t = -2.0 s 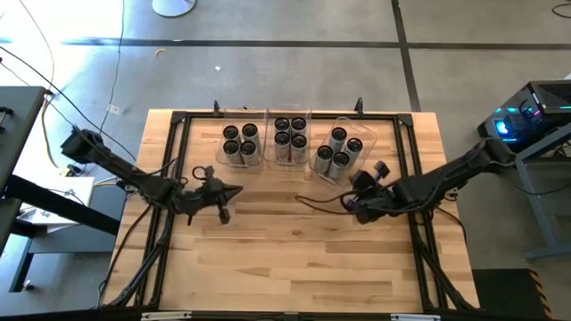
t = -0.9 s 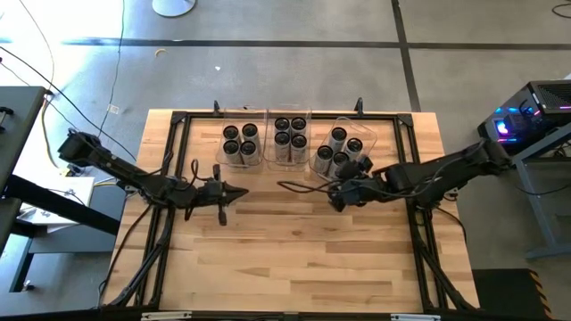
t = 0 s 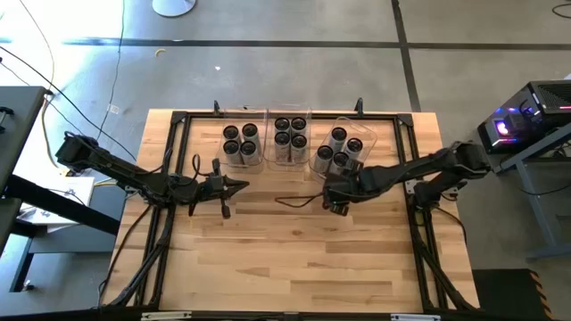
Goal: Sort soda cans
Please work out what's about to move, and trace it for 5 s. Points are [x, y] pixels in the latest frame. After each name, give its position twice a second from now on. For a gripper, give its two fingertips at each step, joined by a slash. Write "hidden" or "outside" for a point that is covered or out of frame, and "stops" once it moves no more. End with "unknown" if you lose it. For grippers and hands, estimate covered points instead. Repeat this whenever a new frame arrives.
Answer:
clear plastic bin of cans: [343, 151] [337, 148] [331, 144] [326, 141] [326, 139] [325, 137] [325, 136] [325, 136] [328, 136] [334, 137] [337, 137]
robot's left gripper: [249, 184]/[249, 184] [250, 186]/[250, 186] [249, 186]/[249, 186] [249, 181]/[249, 181] [233, 175]/[233, 175] [197, 157]/[197, 157] [194, 151]/[194, 151] [202, 149]/[202, 149] [216, 149]/[216, 149] [227, 145]/[227, 145] [226, 140]/[226, 140]
robot's right gripper: [335, 190]/[339, 180] [344, 186]/[344, 186] [342, 184]/[342, 184] [340, 167]/[340, 166] [344, 162]/[344, 152] [350, 175]/[351, 167] [351, 188]/[352, 181] [351, 192]/[352, 185] [351, 192]/[352, 185] [349, 192]/[351, 184] [349, 186]/[351, 179]

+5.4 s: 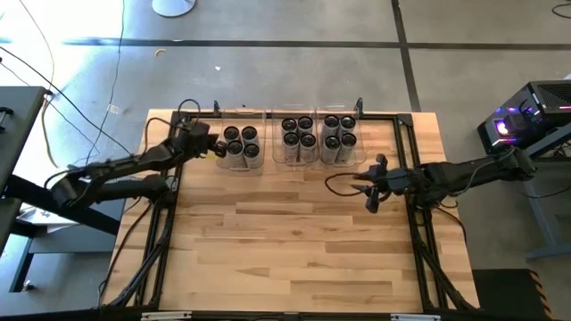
robot's left gripper: [219, 136]/[219, 136] [219, 128]/[219, 128] [225, 138]/[225, 138] [230, 146]/[230, 146] [231, 149]/[231, 149] [229, 160]/[229, 160] [224, 166]/[224, 166] [225, 169]/[225, 169] [225, 172]/[225, 172] [224, 184]/[224, 184] [224, 187]/[224, 187]
robot's right gripper: [350, 184]/[352, 178] [351, 160]/[351, 159] [347, 176]/[347, 176] [351, 189]/[351, 189] [360, 192]/[360, 192] [358, 195]/[358, 195] [358, 195]/[358, 195] [358, 195]/[358, 195] [359, 199]/[359, 199] [361, 206]/[361, 206] [361, 206]/[361, 206]

